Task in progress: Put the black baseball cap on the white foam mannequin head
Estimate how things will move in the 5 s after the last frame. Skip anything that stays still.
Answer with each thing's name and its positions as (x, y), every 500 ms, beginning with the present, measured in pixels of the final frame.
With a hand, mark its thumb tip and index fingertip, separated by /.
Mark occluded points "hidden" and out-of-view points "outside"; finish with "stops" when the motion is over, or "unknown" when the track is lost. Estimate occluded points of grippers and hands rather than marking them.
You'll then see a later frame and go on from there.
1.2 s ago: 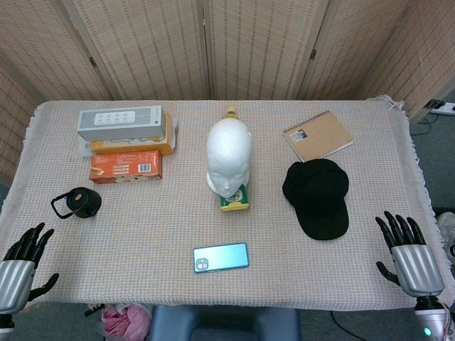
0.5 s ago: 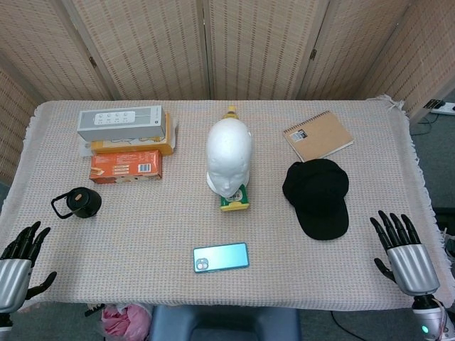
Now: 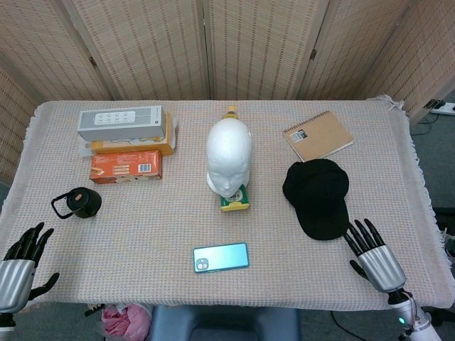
left robot hand: (58, 274)/(53, 229) (57, 274)/(50, 229) (56, 274)/(50, 229) (57, 275)/(52, 230) (56, 276)/(51, 231) (55, 277)/(49, 232) (54, 276)/(49, 232) (52, 276)/(46, 232) (50, 275)/(45, 232) stops
right robot hand: (350, 261)/(343, 233) (336, 253)/(330, 227) (333, 246)/(329, 221) (332, 241)/(327, 217) (332, 240)/(325, 218) (332, 239)/(324, 220) (333, 237)/(326, 222) (332, 235)/(320, 223) (328, 233)/(315, 223) (321, 229)/(304, 219) (318, 226)/(303, 220)

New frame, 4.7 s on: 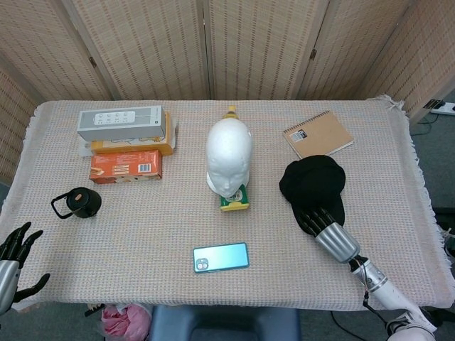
black baseball cap: (314, 193) (319, 193) (324, 188) (333, 175) (334, 147) (276, 108) (231, 121) (227, 145) (232, 157) (236, 162) (236, 162)
right robot hand: (319, 228)/(300, 217) (318, 225)/(305, 220) (324, 218)/(313, 214) (342, 200)/(331, 192) (345, 173)/(336, 164) (280, 142)/(270, 133) (232, 156)/(219, 150) (225, 184)/(213, 179) (228, 197)/(216, 190) (233, 201)/(215, 187) (259, 212)/(242, 202)

